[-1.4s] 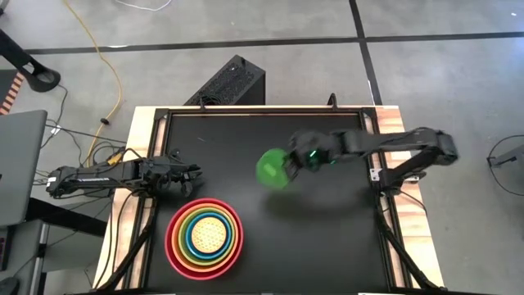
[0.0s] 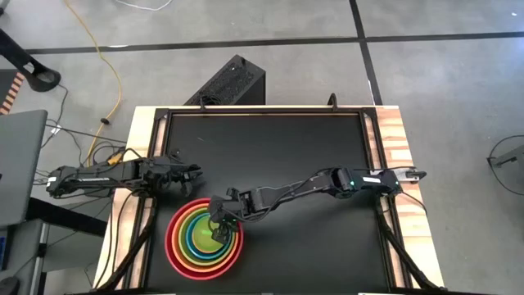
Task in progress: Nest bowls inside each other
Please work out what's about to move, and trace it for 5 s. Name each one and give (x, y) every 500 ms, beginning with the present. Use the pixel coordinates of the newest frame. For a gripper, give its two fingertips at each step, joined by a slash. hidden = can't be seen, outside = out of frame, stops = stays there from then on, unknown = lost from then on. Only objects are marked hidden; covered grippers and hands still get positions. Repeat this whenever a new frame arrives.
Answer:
right gripper: (215, 226)/(217, 222) (215, 227)/(218, 220) (233, 217)/(234, 208) (259, 206)/(260, 197) (287, 195)/(287, 187) (315, 183)/(315, 177) (321, 176)/(321, 171) stops

